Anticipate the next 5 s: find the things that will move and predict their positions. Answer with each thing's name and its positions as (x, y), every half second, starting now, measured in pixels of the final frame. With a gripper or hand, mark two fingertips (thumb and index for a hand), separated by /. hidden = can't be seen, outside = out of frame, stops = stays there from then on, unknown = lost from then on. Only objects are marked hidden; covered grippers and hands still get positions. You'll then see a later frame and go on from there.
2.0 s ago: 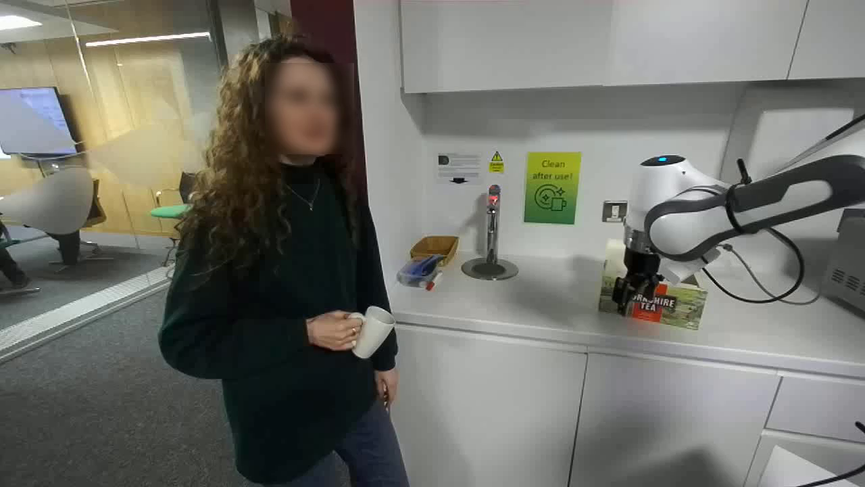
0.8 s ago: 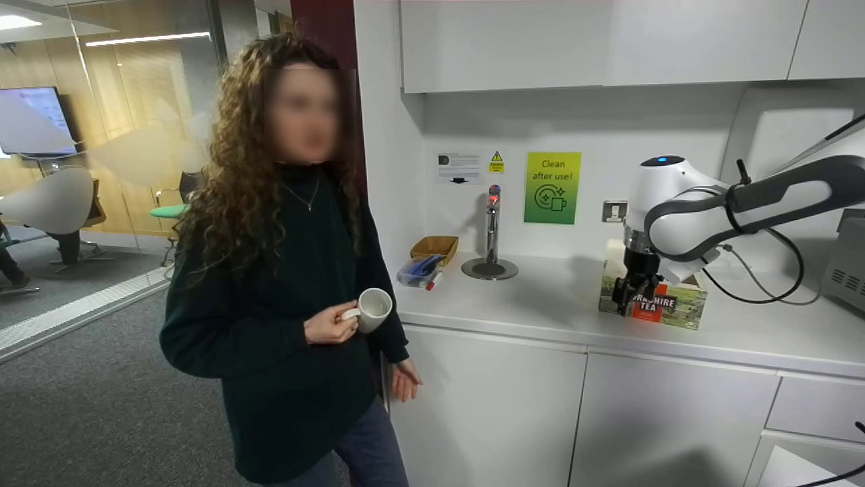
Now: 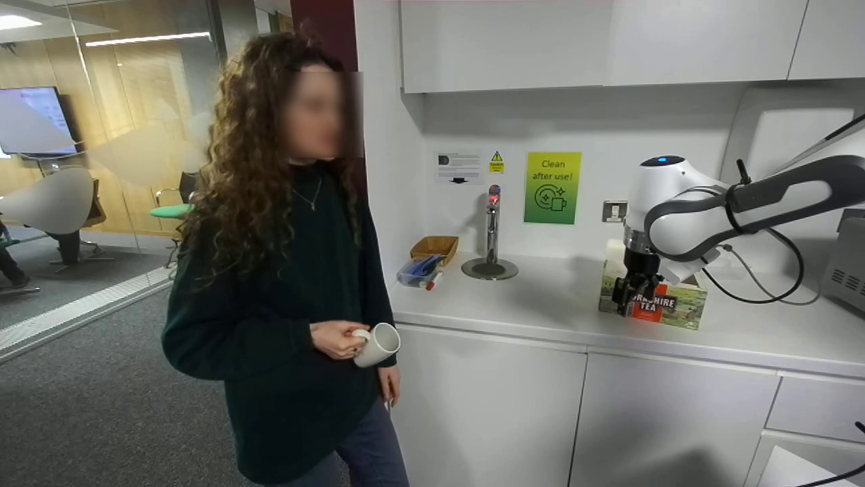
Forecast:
gripper: (646, 298)/(623, 314) (646, 298)/(623, 314) (646, 298)/(623, 314) (646, 298)/(623, 314) (646, 298)/(623, 314) (646, 299)/(623, 315) (643, 301)/(617, 313) (643, 290)/(614, 297) (649, 288)/(618, 292) (646, 292)/(614, 294) (656, 281)/(623, 281)

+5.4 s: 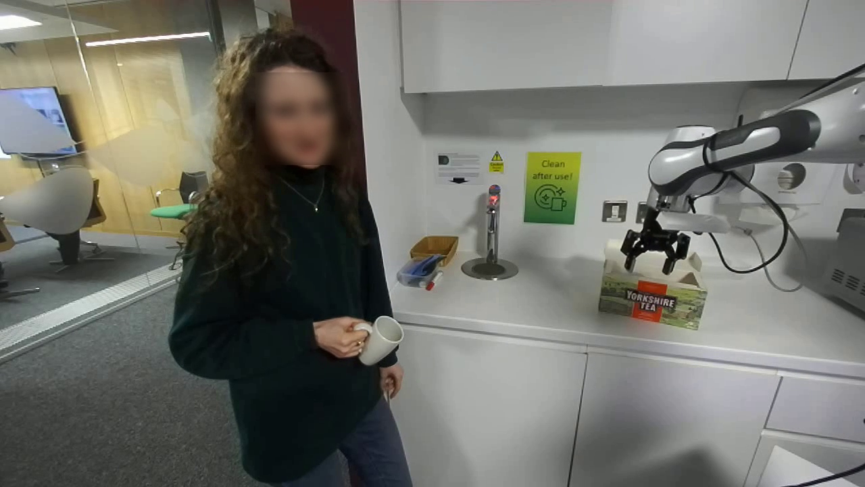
hand on the right: (387, 390)/(392, 398) (385, 390)/(391, 398) (385, 391)/(391, 399) (386, 393)/(392, 402) (387, 394)/(392, 403) (387, 394)/(391, 403) (387, 394)/(392, 403) (387, 394)/(392, 404) (387, 395)/(391, 405) (398, 391)/(403, 403) (448, 357)/(454, 371)
gripper: (664, 273)/(630, 272) (671, 279)/(637, 276) (675, 271)/(645, 272) (673, 265)/(652, 271) (670, 262)/(661, 273) (662, 249)/(660, 263) (644, 258)/(646, 272) (639, 257)/(641, 271) (639, 257)/(640, 271) (640, 259)/(641, 273) (645, 253)/(644, 264)

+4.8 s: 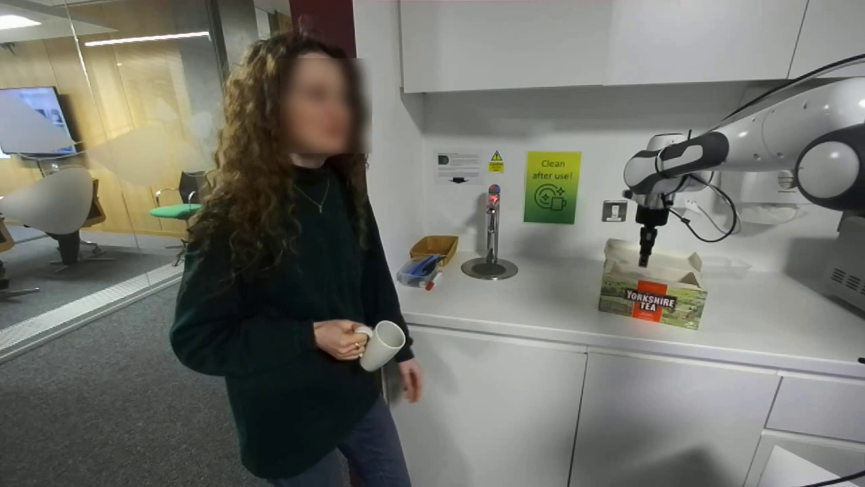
hand on the right: (407, 388)/(414, 402) (511, 311)/(515, 326) (403, 380)/(407, 390) (386, 391)/(390, 401) stops
gripper: (644, 256)/(643, 267) (644, 251)/(643, 262) (639, 252)/(637, 263) (637, 244)/(631, 257) (637, 245)/(631, 257) (634, 248)/(628, 260) (637, 255)/(628, 268) (644, 261)/(637, 274) (648, 265)/(642, 278) (650, 269)/(647, 281) (652, 274)/(650, 286)

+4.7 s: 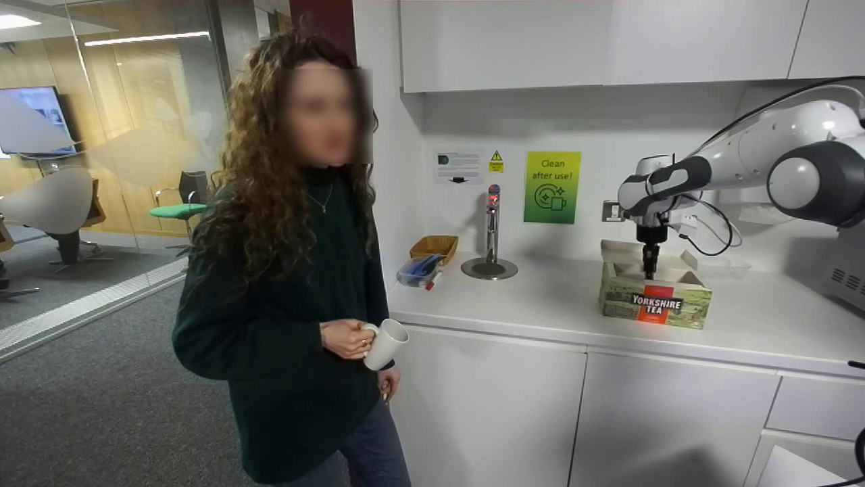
white mug: (385, 345) (389, 339) (388, 339) (387, 340) (387, 340) (387, 340) (385, 342) (393, 328) (464, 308) (513, 291) (514, 286)
hand on the left: (369, 325)/(373, 334) (371, 320)/(376, 328) (371, 319)/(376, 329) (370, 320)/(376, 330) (370, 321)/(376, 330) (370, 321)/(376, 330) (369, 322)/(375, 332) (373, 312)/(381, 321) (447, 294)/(453, 303) (495, 276)/(502, 287) (495, 268)/(504, 281)
hand on the right: (383, 392)/(387, 400) (384, 391)/(389, 399) (384, 392)/(389, 400) (384, 392)/(389, 401) (384, 392)/(388, 402) (384, 392)/(388, 402) (383, 392)/(387, 402) (384, 391)/(388, 400) (394, 394)/(400, 406) (397, 398)/(404, 410) (395, 390)/(398, 399)
gripper: (652, 272)/(650, 283) (652, 274)/(649, 286) (652, 274)/(649, 286) (652, 278)/(649, 288) (652, 286)/(651, 289) (651, 288)/(651, 288) (651, 284)/(651, 284) (651, 274)/(651, 275) (653, 269)/(653, 269) (653, 260)/(653, 260) (656, 260)/(656, 260)

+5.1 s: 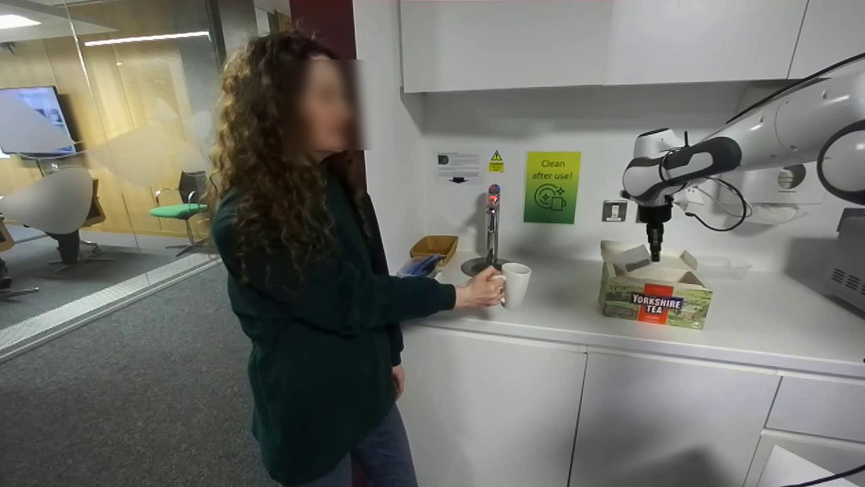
white mug: (514, 285) (515, 292) (513, 293) (509, 287) (501, 279) (499, 279) stops
tea bag: (637, 258) (633, 260) (626, 250) (623, 251) (623, 251) (617, 248) (612, 245) (606, 243) (600, 243) (595, 243) (586, 243)
hand on the left: (495, 268)/(504, 280) (496, 274)/(503, 288) (494, 276)/(502, 289) (490, 272)/(498, 285) (484, 267)/(493, 277) (483, 267)/(491, 277) stops
hand on the right: (395, 388)/(397, 398) (396, 387)/(399, 395) (406, 385)/(419, 392) (406, 388)/(424, 392) (398, 390)/(406, 402) (395, 390)/(401, 401) (392, 390)/(396, 400) stops
gripper: (656, 261)/(656, 261) (653, 261)/(653, 261) (645, 250)/(645, 250) (644, 254)/(644, 255) (644, 255)/(644, 255) (640, 254)/(641, 254) (631, 247)/(631, 247) (622, 245)/(622, 245) (617, 246)/(617, 246) (613, 246)/(613, 246) (603, 247)/(604, 247)

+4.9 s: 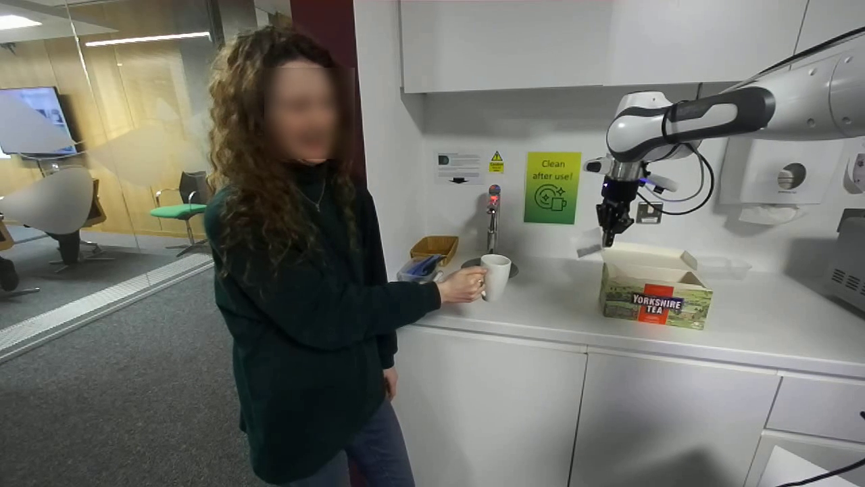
white mug: (493, 277) (493, 280) (496, 279) (521, 287) stops
tea bag: (588, 243) (579, 243) (576, 242) (570, 245) (564, 248) (556, 247) (552, 248) (551, 249) stops
hand on the left: (481, 268)/(485, 276) (481, 270)/(485, 278) (484, 269)/(488, 277) (508, 274)/(510, 282) (513, 276)/(516, 284) stops
hand on the right: (387, 391)/(391, 402) (384, 390)/(389, 400) (388, 392)/(392, 402) (391, 392)/(395, 402) (392, 392)/(396, 402) (392, 391)/(396, 400) (396, 389)/(400, 399) (403, 387)/(406, 398) (410, 385)/(413, 398) (407, 379)/(408, 389) (408, 378)/(409, 389)
gripper: (606, 247)/(606, 247) (597, 246)/(597, 246) (594, 245)/(594, 245) (589, 248)/(589, 248) (584, 251)/(584, 251) (574, 248)/(575, 248) (567, 249)/(568, 249) stops

